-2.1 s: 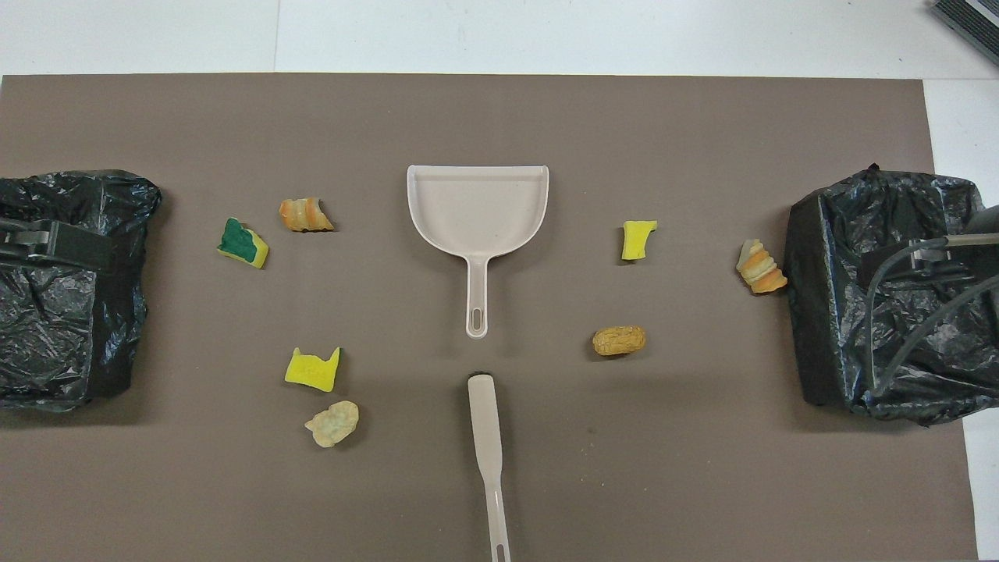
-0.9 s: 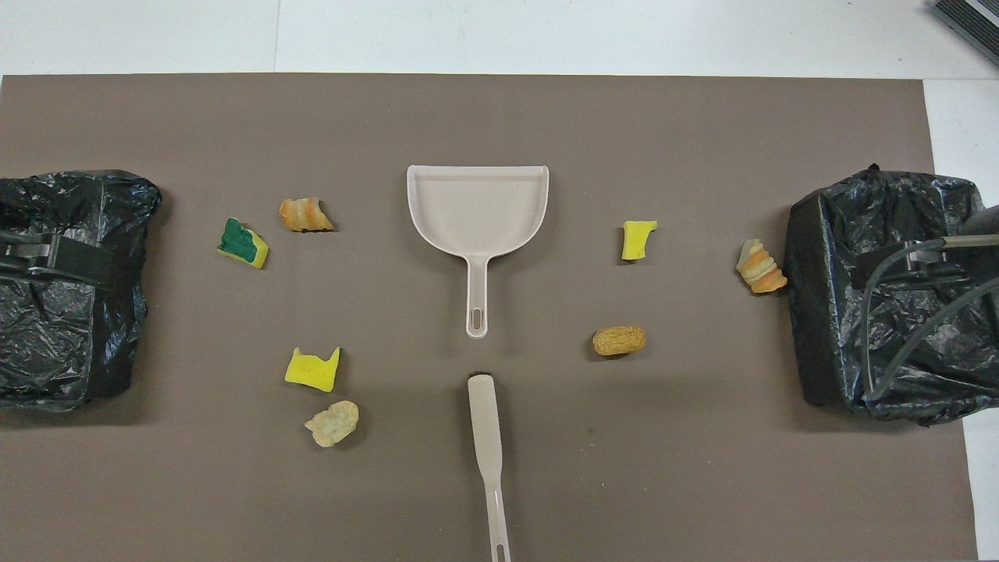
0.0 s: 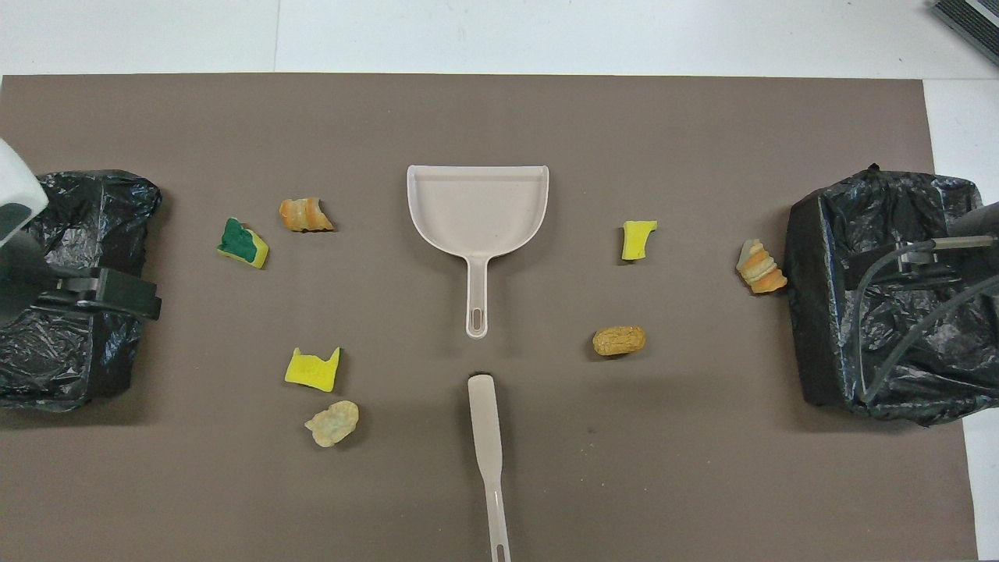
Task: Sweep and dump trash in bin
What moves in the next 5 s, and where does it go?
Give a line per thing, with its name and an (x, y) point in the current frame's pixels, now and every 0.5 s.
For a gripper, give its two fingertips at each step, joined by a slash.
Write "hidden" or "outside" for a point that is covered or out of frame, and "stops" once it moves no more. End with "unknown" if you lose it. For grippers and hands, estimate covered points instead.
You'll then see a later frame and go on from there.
beige hand brush: (489, 465) (489, 465) (489, 465) (489, 465) (489, 465) (489, 465) (484, 463) (469, 457) (417, 447) (391, 453) (354, 484)
robot's left gripper: (260, 350)/(175, 345) (398, 408)/(322, 407) (496, 468)/(431, 475) (515, 486)/(454, 490) (528, 510)/(469, 517) (519, 506)/(481, 511) (511, 504)/(484, 508) (490, 493)/(475, 497) (437, 475)/(421, 481) (406, 488)/(391, 500) (387, 514)/(374, 528)
robot's right gripper: (932, 276)/(849, 277) (929, 278)/(847, 280) (913, 280)/(834, 282) (863, 291)/(789, 296) (821, 285)/(750, 290) (813, 284)/(744, 289) (813, 285)/(744, 289) (806, 278)/(738, 283) (706, 271)/(640, 270) (624, 283)/(558, 280) (577, 291)/(513, 287)

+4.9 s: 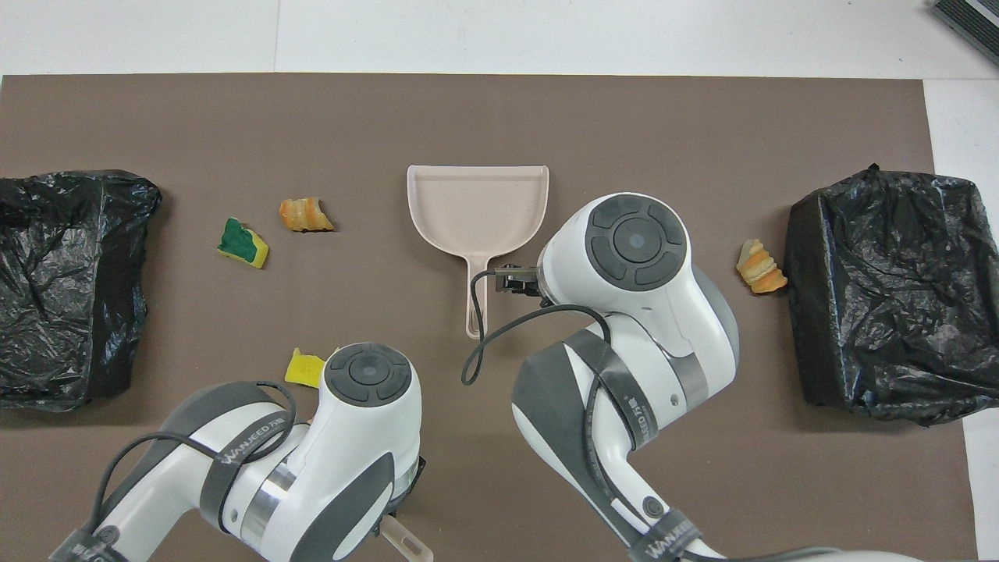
beige dustpan: (478, 231) (478, 231) (478, 231) (478, 231) (478, 231) (485, 229) (506, 220) (531, 240) (566, 290) (565, 303) (562, 304)
beige hand brush: (356, 484) (340, 486) (284, 439) (297, 440) (317, 440) (301, 384) (286, 335) (268, 305) (226, 271) (175, 252) (183, 248)
yellow sponge piece: (312, 368) (312, 368) (312, 368) (312, 368) (312, 368) hidden (307, 309) (304, 298) stops
pale bread piece: hidden hidden (332, 423) (332, 423) hidden (353, 397) (345, 380) stops
robot's left gripper: (388, 513)/(374, 527) (387, 496)/(376, 511) (342, 449)/(333, 465) (365, 460)/(356, 477) (372, 438)/(365, 455) (349, 378)/(343, 394) (340, 326)/(335, 342) (315, 309)/(306, 323) (248, 293)/(232, 301) (181, 287)/(163, 288) (188, 280)/(171, 279)
robot's right gripper: (582, 290)/(517, 286) (538, 288)/(478, 287) (500, 297)/(454, 297) (497, 297)/(462, 297) (494, 302)/(475, 303) (510, 300)/(492, 305) (591, 274)/(575, 286) (634, 269)/(628, 288) (657, 289)/(656, 308) (652, 288)/(652, 307) (648, 288)/(648, 308)

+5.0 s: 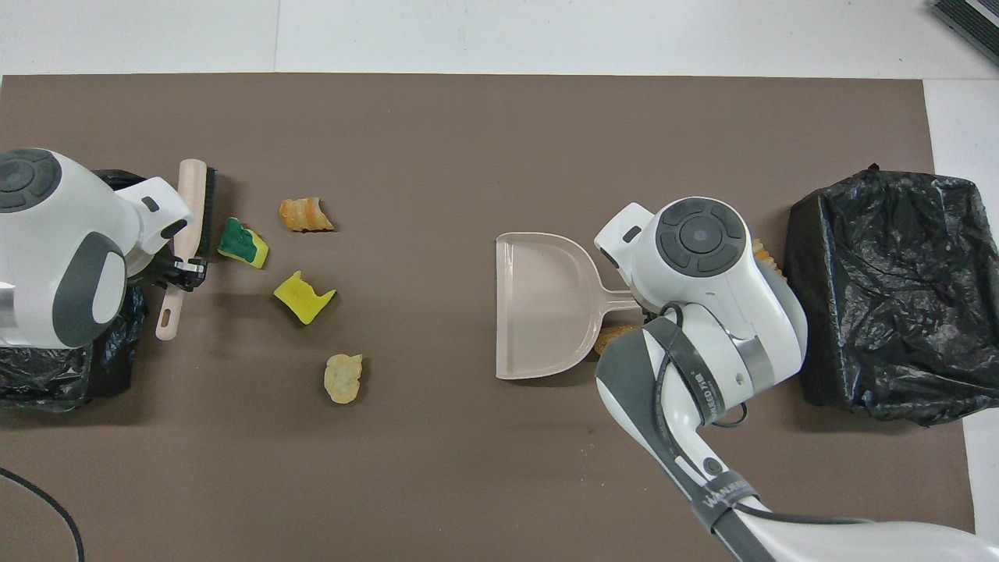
beige hand brush: (183, 248) (245, 245) (314, 264) (425, 304) (460, 336) (429, 365) (338, 405) (309, 416) (316, 389) (346, 376) (459, 384)
green and yellow sponge piece: (242, 242) (279, 250) (346, 278) (458, 327) (502, 349) (509, 348) (507, 348) (507, 348) (507, 348) (507, 348) (517, 348)
striped croissant piece: (306, 215) (306, 215) (372, 233) (487, 271) (525, 290) stops
yellow sponge piece: (304, 298) (304, 298) (304, 298) hidden (323, 304) (323, 304) (323, 304) (323, 304) (336, 291) (365, 276) (402, 252)
robot's left gripper: (188, 280)/(171, 279) (248, 279)/(233, 275) (342, 300)/(328, 292) (433, 352)/(420, 343) (467, 382)/(452, 378) (423, 402)/(405, 404) (351, 436)/(333, 444) (330, 437)/(314, 445) (358, 403)/(342, 408) (448, 390)/(433, 392) (482, 429)/(465, 429)

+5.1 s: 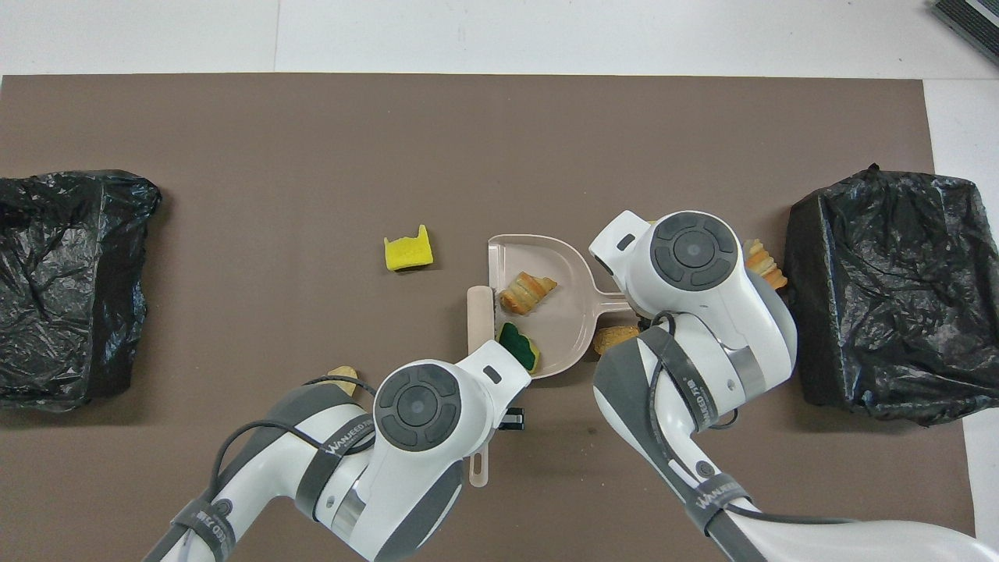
beige hand brush: (479, 386) (415, 425) (375, 445) (328, 452) (308, 448) (334, 411) (413, 369) (468, 374) (506, 381) (432, 339) (354, 290)
green and yellow sponge piece: (518, 348) (520, 348) (520, 348) (520, 348) (520, 348) (520, 348) (520, 348) (543, 339) (562, 324) stops
striped croissant piece: (528, 292) (528, 292) (528, 292) (528, 292) (528, 292) (528, 292) (528, 292) (528, 292) (529, 271) stops
pale bread piece: (339, 382) (328, 381) hidden hidden (329, 379) (357, 361) (443, 328) (499, 328) (532, 309) stops
robot's left gripper: (474, 429)/(457, 429) (437, 456)/(422, 465) (389, 468)/(375, 480) (358, 476)/(344, 488) (334, 468)/(318, 478) (359, 431)/(344, 438) (427, 396)/(412, 399) (511, 407)/(496, 409) (521, 416)/(506, 417) (441, 374)/(424, 375) (338, 314)/(322, 312)

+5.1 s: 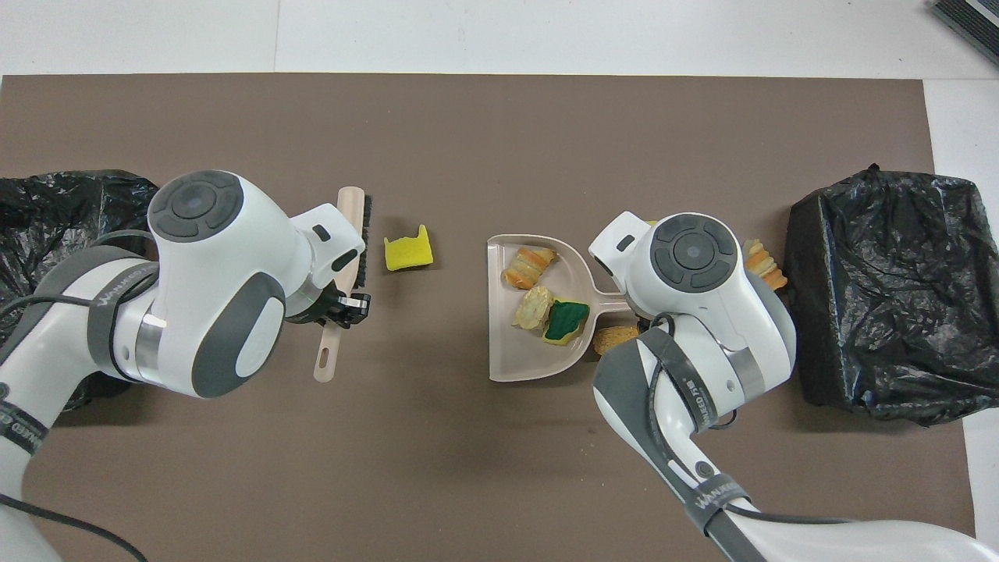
beige dustpan: (556, 308) (556, 308) (556, 308) (556, 308) (559, 302) (589, 287) (648, 276) (708, 265) (847, 264) (905, 272) (945, 281)
beige hand brush: (342, 283) (376, 283) (479, 335) (493, 351) (457, 383) (457, 458) (455, 494) stops
green and yellow sponge piece: (565, 322) (565, 322) (571, 332) (570, 333) (574, 329) (607, 316) (670, 306) (732, 294) (861, 299) (924, 309) (944, 310)
striped croissant piece: (529, 267) (529, 267) (546, 278) (560, 284) (564, 279) (595, 262) (652, 248) (708, 234) (841, 238) (905, 247) (914, 256)
yellow sponge piece: (407, 248) (432, 258) (529, 300) (543, 309) (540, 310) (567, 301) (626, 290) (681, 279) (810, 279) (872, 287) (890, 299)
pale bread piece: (534, 308) (534, 308) (542, 320) (553, 320) (553, 319) (586, 304) (645, 292) (703, 281) (833, 283) (896, 292) (892, 294)
robot's left gripper: (331, 307)/(315, 305) (380, 320)/(366, 315) (472, 374)/(458, 367) (476, 391)/(460, 387) (457, 415)/(440, 414) (466, 507)/(448, 508) (470, 541)/(453, 544) (472, 542)/(456, 545) (470, 543)/(454, 544) (471, 519)/(435, 522) (448, 394)/(389, 406)
robot's right gripper: (640, 290)/(641, 309) (640, 290)/(641, 309) (640, 290)/(641, 309) (640, 290)/(641, 309) (643, 284)/(644, 303) (683, 263)/(685, 283) (757, 237)/(761, 259) (862, 222)/(868, 244) (963, 238)/(966, 260) outside outside

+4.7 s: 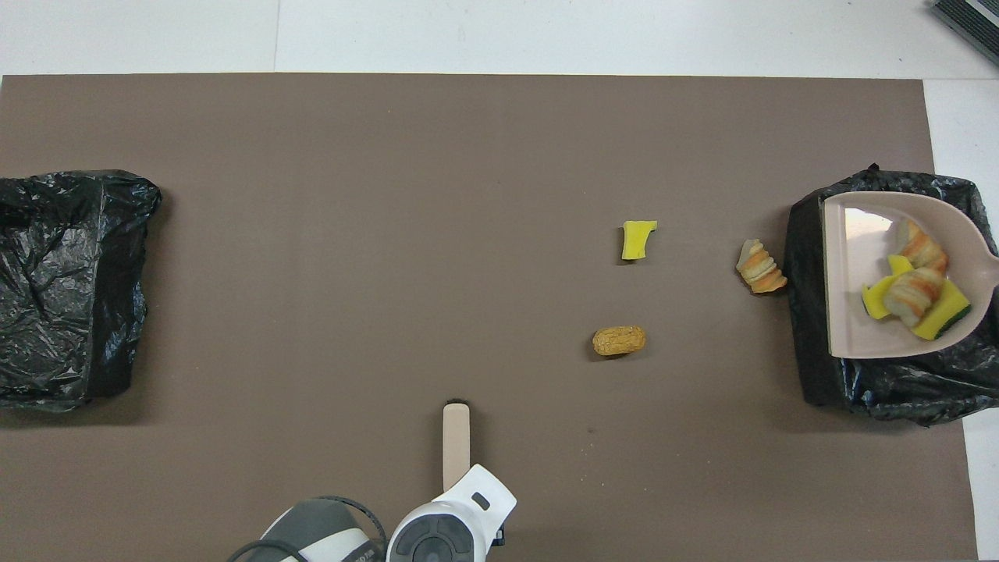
beige dustpan: (921, 275) (965, 287) (990, 293) (996, 293) (997, 297) (997, 281) (943, 278) (866, 246) (769, 234) (697, 236) (531, 262)
green and yellow sponge piece: (941, 312) (946, 308) (949, 308) (957, 312) (963, 318) (937, 320) hidden (937, 320) hidden hidden (937, 320)
striped croissant piece: (922, 250) (907, 262) (891, 270) (890, 272) (890, 273) (890, 273) hidden (890, 273) hidden hidden (890, 273)
yellow sponge piece: (888, 290) (892, 305) (893, 318) (892, 335) (891, 345) (891, 345) (891, 345) (891, 345) hidden hidden (891, 345)
pale bread piece: (913, 295) (874, 294) (852, 293) (852, 293) (852, 293) (852, 293) (852, 293) (852, 293) (852, 293) hidden (852, 293)
robot's left gripper: (472, 473)/(417, 476) (418, 345)/(358, 360) (323, 278)/(249, 281) (215, 255)/(128, 257) (173, 257)/(78, 256) (133, 269)/(36, 272) (134, 282)/(37, 285) stops
robot's right gripper: outside outside outside outside outside outside outside outside/(984, 321) (831, 317)/(807, 325) (658, 319)/(636, 322) (541, 337)/(520, 337)

